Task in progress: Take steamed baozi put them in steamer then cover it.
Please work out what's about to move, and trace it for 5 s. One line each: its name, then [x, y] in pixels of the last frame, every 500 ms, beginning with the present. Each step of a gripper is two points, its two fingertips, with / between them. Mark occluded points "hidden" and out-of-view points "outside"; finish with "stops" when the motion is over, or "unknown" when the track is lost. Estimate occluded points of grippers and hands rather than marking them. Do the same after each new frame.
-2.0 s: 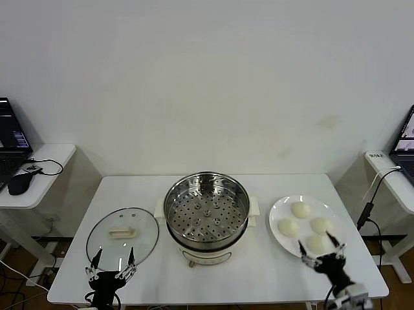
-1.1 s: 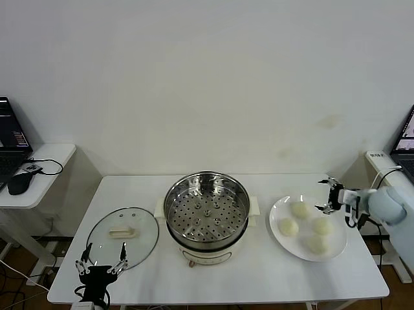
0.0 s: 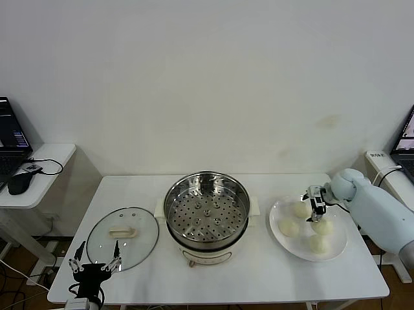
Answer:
white baozi: [301, 209] [300, 208] [299, 184] [254, 161] [211, 178] [203, 188] stops
robot's left gripper: [84, 241]/[116, 240] [82, 240]/[115, 239] [83, 237]/[115, 236] [80, 235]/[113, 234] [77, 234]/[110, 232] [77, 234]/[110, 232] [78, 233]/[110, 231] [80, 230]/[113, 229] [81, 230]/[114, 230] [80, 232]/[113, 232] [75, 233]/[108, 233]
robot's right gripper: [304, 203]/[306, 221] [302, 202]/[305, 216] [299, 176]/[302, 191] [248, 155]/[255, 171] [207, 172]/[219, 185] [197, 186]/[212, 195] [196, 184]/[217, 194] [226, 166]/[243, 185] [290, 185]/[300, 209] [304, 210]/[311, 233] [289, 216]/[295, 237]

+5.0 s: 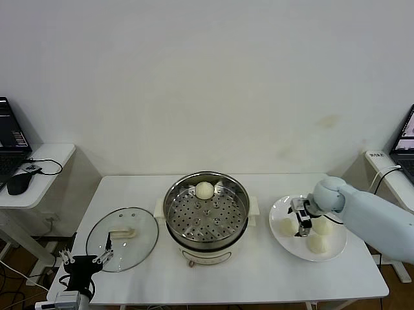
white baozi: [289, 227] [287, 225] [286, 208] [262, 175] [208, 183] [188, 204] [184, 208] stops
robot's right gripper: [289, 216]/[295, 237] [285, 220]/[289, 235] [290, 204]/[294, 219] [258, 163]/[262, 181] [208, 177]/[211, 194] [188, 198]/[191, 215] [184, 196]/[188, 220] [225, 177]/[233, 201] [292, 198]/[303, 222] [318, 227]/[328, 252] [320, 231]/[329, 256]

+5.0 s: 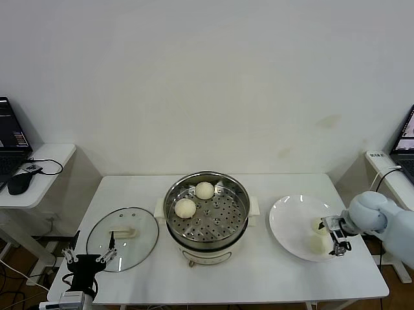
white baozi: [319, 243] [320, 243] [317, 237] [300, 221] [260, 191] [232, 181] [221, 203] [210, 225] [208, 229] stops
robot's left gripper: [78, 231]/[111, 231] [78, 231]/[111, 232] [78, 230]/[111, 231] [78, 228]/[112, 229] [76, 227]/[110, 228] [70, 228]/[104, 228] [67, 229]/[102, 228] [68, 231]/[102, 229] [66, 230]/[101, 229] [69, 227]/[103, 228] [71, 228]/[104, 229]
robot's right gripper: [320, 231]/[329, 256] [318, 236]/[325, 256] [316, 236]/[321, 252] [311, 214]/[315, 229] [273, 166]/[277, 182] [215, 178]/[224, 193] [198, 211]/[212, 221] [203, 224]/[219, 233] [206, 202]/[227, 218] [250, 176]/[264, 198] [306, 188]/[314, 211]

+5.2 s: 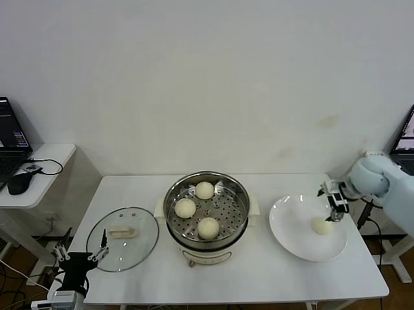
white baozi: [322, 225] [322, 225] [322, 225] [323, 223] [314, 207] [288, 174] [265, 185] [242, 195] [224, 203] stops
robot's right gripper: [318, 197]/[325, 220] [329, 214]/[335, 237] [323, 218]/[327, 238] [322, 219]/[325, 235] [323, 205]/[326, 221] [290, 170]/[292, 187] [236, 176]/[238, 194] [222, 190]/[223, 208] [226, 197]/[228, 215] [227, 188]/[229, 212] [239, 173]/[231, 197]

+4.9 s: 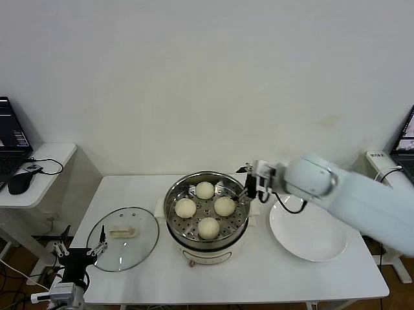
glass lid with cream handle: [122, 239] [122, 239] [122, 239] [122, 239] [122, 239] [122, 239] [123, 238] [111, 227] [99, 216] [113, 206] [148, 198]
robot's left gripper: [69, 226]/[102, 226] [71, 225]/[102, 229] [87, 214]/[106, 228] [110, 219]/[116, 236] [114, 213]/[117, 230] [115, 209]/[118, 226] [118, 210]/[120, 221] [114, 213]/[115, 214] [93, 198]/[94, 199] [99, 174]/[100, 176] [138, 171]/[139, 173]
robot's right gripper: [236, 175]/[230, 200] [257, 160]/[237, 179] [324, 186]/[298, 194] [367, 202]/[336, 206] [375, 213]/[343, 216] [371, 218]/[340, 221] [368, 220]/[337, 222] [364, 217]/[333, 221] [358, 218]/[328, 222] [345, 223]/[316, 228] [334, 227]/[306, 232]

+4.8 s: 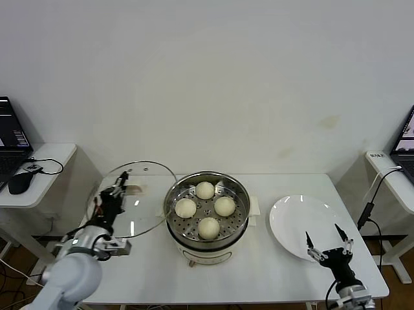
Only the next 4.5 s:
glass lid with cream handle: [132, 200] [169, 197] [194, 199] [204, 203] [207, 205] stops
robot's left gripper: [122, 172]/[123, 173] [162, 170]/[162, 172] [190, 172]/[190, 173] [202, 176]/[202, 178] [207, 180]/[207, 181] [207, 180]/[207, 182] [204, 178]/[205, 188] [187, 184]/[195, 204] [137, 206]/[164, 221] [112, 244]/[142, 247]
robot's right gripper: [338, 225]/[310, 231] [328, 229]/[300, 235] [321, 231]/[295, 238] [319, 233]/[292, 240] [317, 234]/[291, 241] [315, 235]/[289, 242] [315, 235]/[289, 243] [318, 236]/[292, 244] [316, 235]/[289, 243] [307, 248]/[281, 255]

